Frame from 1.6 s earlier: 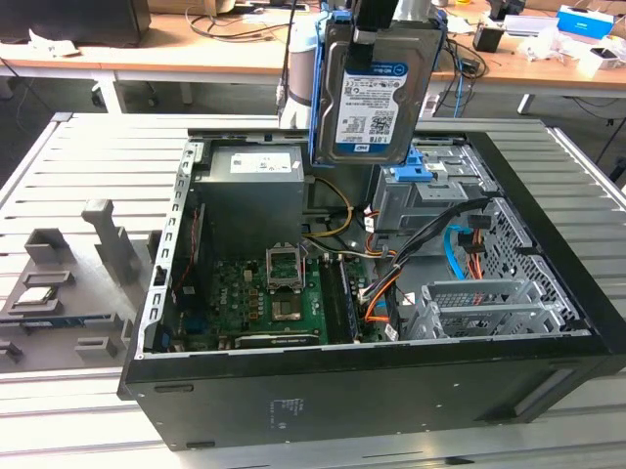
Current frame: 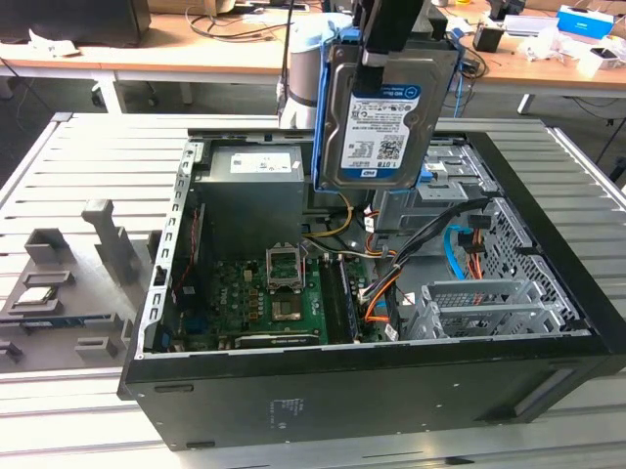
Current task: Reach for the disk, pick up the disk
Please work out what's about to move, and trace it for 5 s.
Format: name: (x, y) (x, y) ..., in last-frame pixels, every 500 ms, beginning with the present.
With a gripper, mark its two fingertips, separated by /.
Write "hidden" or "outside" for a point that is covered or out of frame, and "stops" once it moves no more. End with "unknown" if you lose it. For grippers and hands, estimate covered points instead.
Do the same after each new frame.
hard disk in blue caddy: (382, 113) (385, 120) (388, 126) (391, 132) (394, 140) (397, 150) (401, 159) (404, 169) (404, 178) (405, 188) (406, 196)
black robot gripper: (367, 92)/(365, 82) (369, 98)/(367, 88) (371, 105)/(369, 95) (373, 111)/(371, 101) (376, 119)/(374, 109) (380, 130)/(378, 119) (384, 140)/(381, 129) (387, 151)/(384, 139) (388, 161)/(385, 149) (388, 172)/(385, 159) (389, 181)/(386, 168)

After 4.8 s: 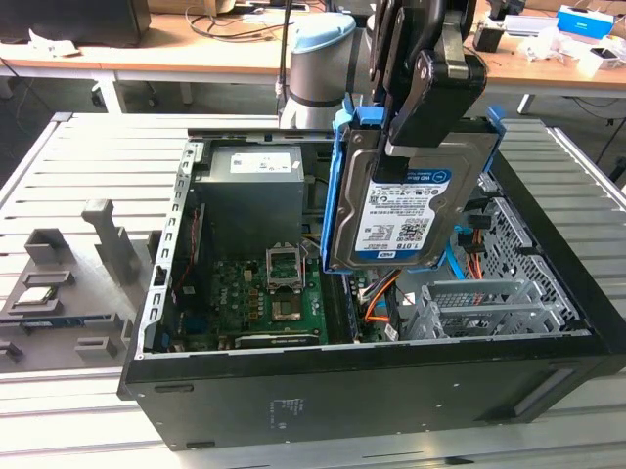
hard disk in blue caddy: (405, 193) (407, 200) (410, 206) (412, 212) (421, 216) (440, 217) (459, 219) (478, 220) (489, 220) (498, 220) (508, 220)
black robot gripper: (388, 179)/(385, 165) (390, 185)/(387, 171) (392, 192)/(389, 178) (394, 198)/(391, 184) (404, 203)/(400, 188) (425, 205)/(420, 190) (446, 206)/(440, 192) (467, 208)/(461, 193) (479, 208)/(472, 193) (488, 208)/(481, 193) (499, 208)/(492, 193)

